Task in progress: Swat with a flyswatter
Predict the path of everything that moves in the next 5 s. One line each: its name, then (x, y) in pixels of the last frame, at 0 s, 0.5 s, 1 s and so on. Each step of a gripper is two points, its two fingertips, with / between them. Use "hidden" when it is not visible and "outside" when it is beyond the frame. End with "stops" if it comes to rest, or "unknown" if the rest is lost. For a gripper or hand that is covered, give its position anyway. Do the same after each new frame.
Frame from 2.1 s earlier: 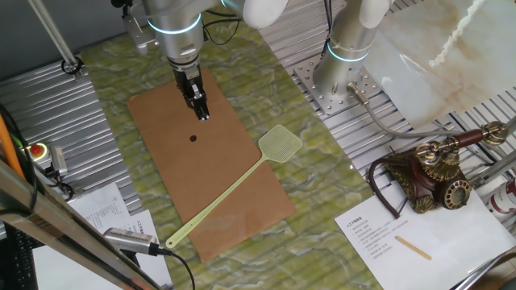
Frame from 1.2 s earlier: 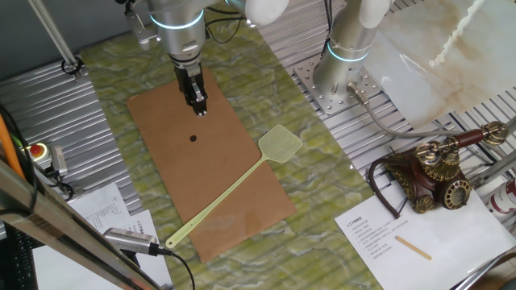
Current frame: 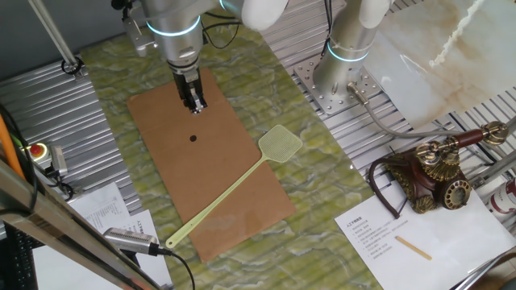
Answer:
gripper: (194, 114)/(194, 114) (197, 124)/(197, 124) (205, 137)/(205, 137) (207, 142)/(207, 142) (207, 144)/(207, 144) (208, 144)/(208, 144) (208, 146)/(208, 146) (219, 165)/(219, 165) (226, 174)/(226, 174) (226, 175)/(225, 174) (230, 182)/(225, 178)

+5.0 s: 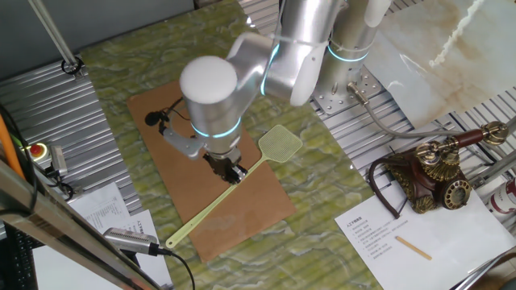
gripper: (230, 182)/(225, 178) (231, 188)/(226, 184) (225, 197)/(220, 193) (225, 198)/(221, 193) (226, 199)/(221, 195) (226, 200)/(221, 196) (226, 200)/(222, 196) (226, 200)/(222, 196) (224, 199)/(222, 196) (223, 196)/(220, 194) (221, 192)/(219, 190)

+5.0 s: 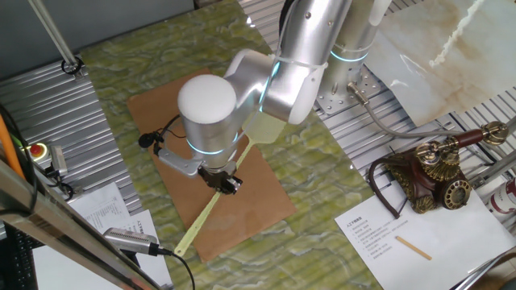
light green flyswatter: (230, 179) (223, 170) (218, 168) (216, 168) (217, 179) (219, 186) (221, 190) (223, 195) (222, 199) stops
gripper: (221, 192)/(219, 190) (218, 184)/(215, 183) (217, 182)/(214, 182) (220, 185)/(217, 186) (222, 193)/(219, 194) (227, 200)/(223, 200) (227, 204)/(224, 205) (227, 205)/(224, 205) (228, 208)/(225, 209) stops

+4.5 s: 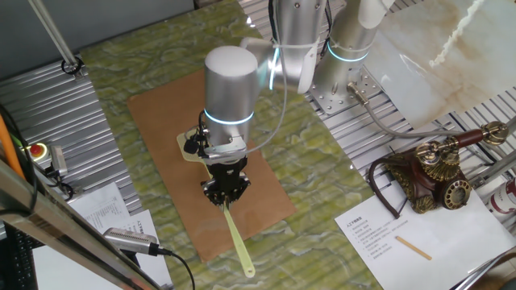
light green flyswatter: (222, 199) (222, 200) (222, 201) (222, 202) (221, 198) (221, 193) (221, 188) (220, 177) (223, 171) (227, 171) (227, 179)
gripper: (227, 209)/(224, 210) (226, 211)/(223, 212) (227, 211)/(223, 212) (227, 211)/(223, 211) (226, 210)/(223, 211) (225, 206)/(222, 207) (222, 197)/(218, 197) (218, 188)/(214, 187) (219, 183)/(216, 182) stops

